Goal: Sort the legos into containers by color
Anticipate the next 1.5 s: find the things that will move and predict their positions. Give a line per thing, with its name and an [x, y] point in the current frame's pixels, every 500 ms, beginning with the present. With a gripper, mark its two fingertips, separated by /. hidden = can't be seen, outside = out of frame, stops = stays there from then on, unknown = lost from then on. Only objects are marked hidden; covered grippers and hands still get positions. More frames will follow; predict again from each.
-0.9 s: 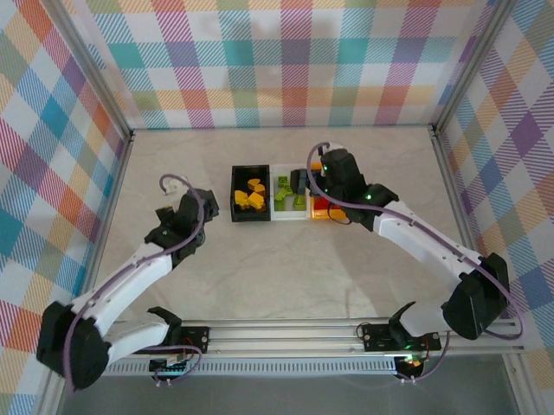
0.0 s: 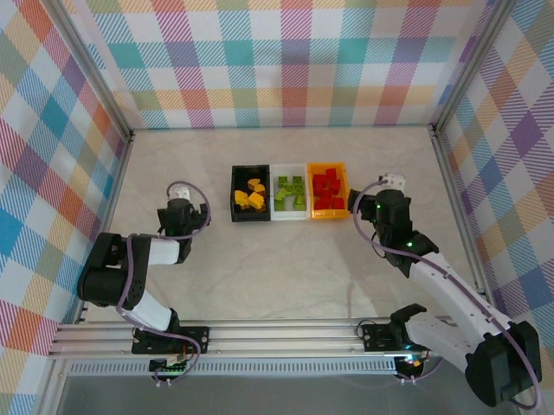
robot's right gripper: [358, 191]/[391, 195] [376, 203]/[406, 207] [370, 201]/[398, 203] [370, 200]/[398, 202]

